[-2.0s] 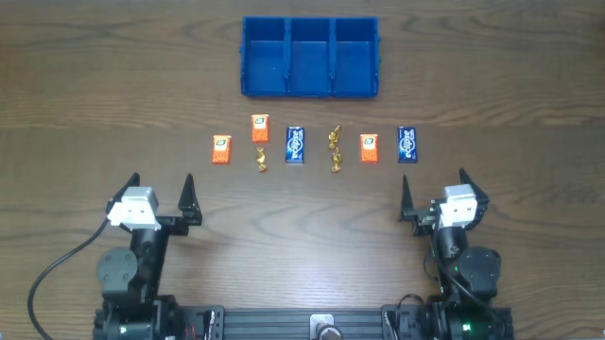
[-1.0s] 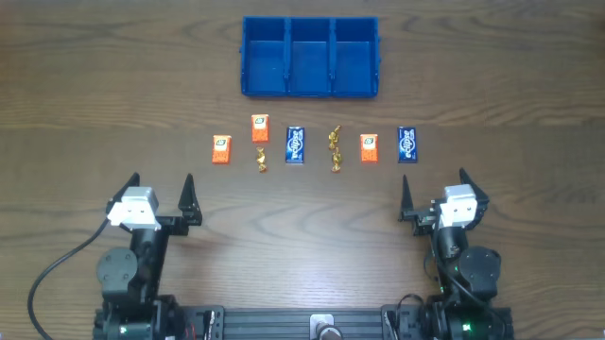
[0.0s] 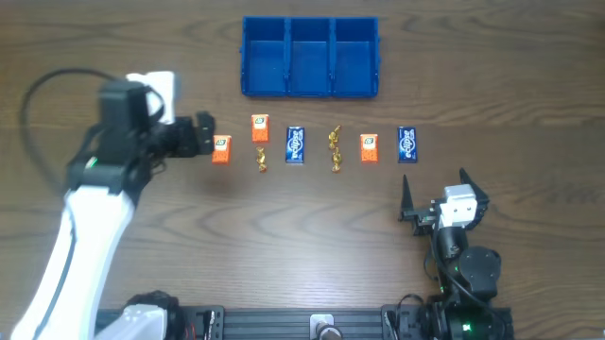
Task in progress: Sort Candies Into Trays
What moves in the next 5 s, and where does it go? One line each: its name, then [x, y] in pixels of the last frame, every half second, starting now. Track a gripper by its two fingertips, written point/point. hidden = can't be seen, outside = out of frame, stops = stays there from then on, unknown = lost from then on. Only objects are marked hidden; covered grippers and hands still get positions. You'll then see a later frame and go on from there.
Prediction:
orange Tic Tac packet: [221, 149] [221, 149] [221, 149] [221, 149] hidden [221, 149] hidden hidden hidden [266, 64] [268, 76]
robot's left gripper: [179, 112]/[225, 116] [211, 138]/[250, 143] [208, 138]/[246, 143] [209, 140]/[242, 145] [215, 141]/[239, 145] [221, 142]/[235, 144] [249, 62]/[264, 65] [268, 36]/[283, 38] [262, 43]/[276, 44] [255, 43]/[290, 45] [252, 44]/[293, 47]

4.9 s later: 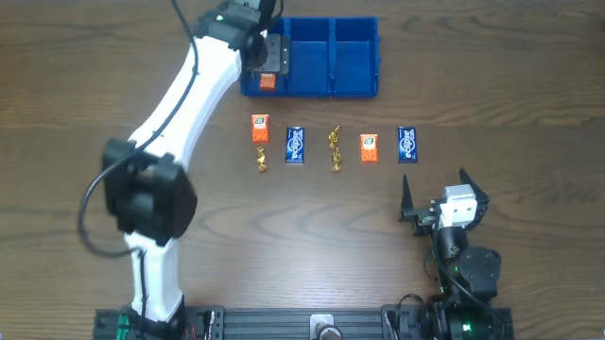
orange Tic Tac packet: [260, 127] [260, 127] hidden hidden hidden hidden hidden hidden [268, 73] stops
robot's left gripper: [250, 48]/[289, 51] [252, 118]/[287, 119] [253, 126]/[285, 125] [254, 125]/[282, 124] [261, 126]/[275, 125] [269, 87]/[282, 87] [254, 13]/[269, 13] [265, 40]/[279, 40] [260, 43]/[287, 44] [264, 43]/[304, 44] [364, 105]/[409, 109]

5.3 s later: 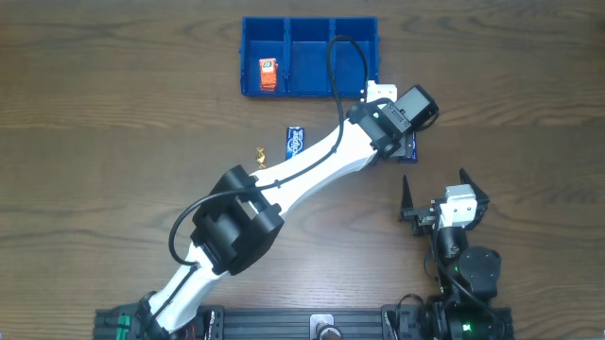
orange Tic Tac packet: hidden hidden [369, 149] [370, 149] hidden hidden hidden [269, 55] [268, 56] [267, 63] [266, 73]
robot's left gripper: [368, 133]/[407, 136] [357, 135]/[393, 136] [362, 140]/[394, 142] [369, 142]/[387, 144] [374, 139]/[389, 141] [306, 18]/[324, 17] [262, 19]/[278, 18] [270, 41]/[285, 41] [267, 43]/[282, 43] [265, 43]/[280, 43] [256, 41]/[295, 41]

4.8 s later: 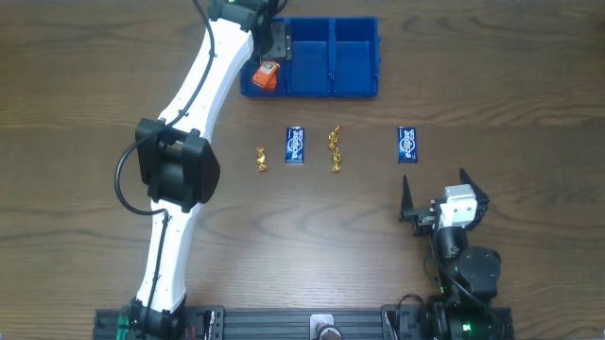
robot's left gripper: [257, 42]/[290, 42] [251, 25]/[296, 24] [150, 31]/[214, 29] [111, 139]/[170, 138] [136, 158]/[191, 164] [153, 167]/[204, 175] stops
robot's right gripper: [408, 173]/[461, 167] [408, 173]/[461, 167] [409, 173]/[461, 167] [409, 173]/[461, 167] [409, 173]/[461, 167] [409, 173]/[461, 167] [409, 173]/[461, 167] [411, 170]/[465, 165] [421, 164]/[480, 158] [425, 107]/[488, 98] [389, 118]/[433, 116]

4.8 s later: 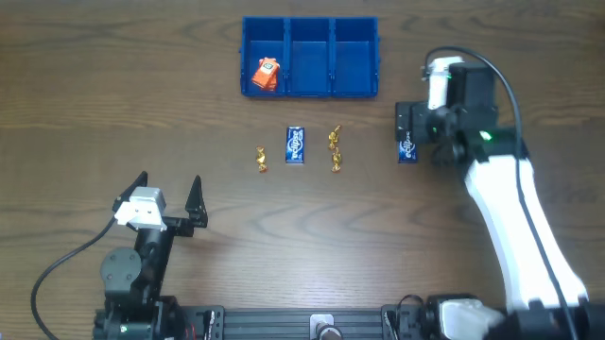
blue Eclipse gum packet: [406, 144] [406, 144] [406, 144] [406, 144] [406, 141] [402, 127] hidden hidden hidden hidden hidden
robot's right gripper: [400, 106]/[450, 103] [384, 131]/[425, 130] [387, 138]/[429, 137] [388, 141]/[426, 141] [401, 140]/[415, 140] [382, 85]/[397, 83] [317, 13]/[334, 13] [310, 39]/[325, 39] [302, 40]/[317, 40] [301, 46]/[316, 46] [288, 45]/[331, 45]

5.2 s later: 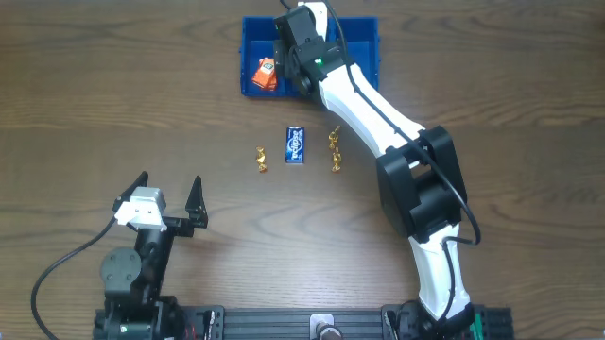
blue Eclipse gum packet: [295, 145] [295, 145] [295, 145] [295, 145] [296, 136] [298, 121] hidden [311, 57] [310, 62] [310, 66] [311, 69]
robot's right gripper: [288, 45]/[332, 46] [285, 115]/[329, 113] [274, 135]/[316, 134] [282, 142]/[310, 142] [290, 141]/[302, 141] [295, 14]/[312, 15] [308, 33]/[323, 34] [308, 42]/[323, 43] [307, 48]/[322, 49] [304, 46]/[319, 46] [290, 45]/[333, 46]

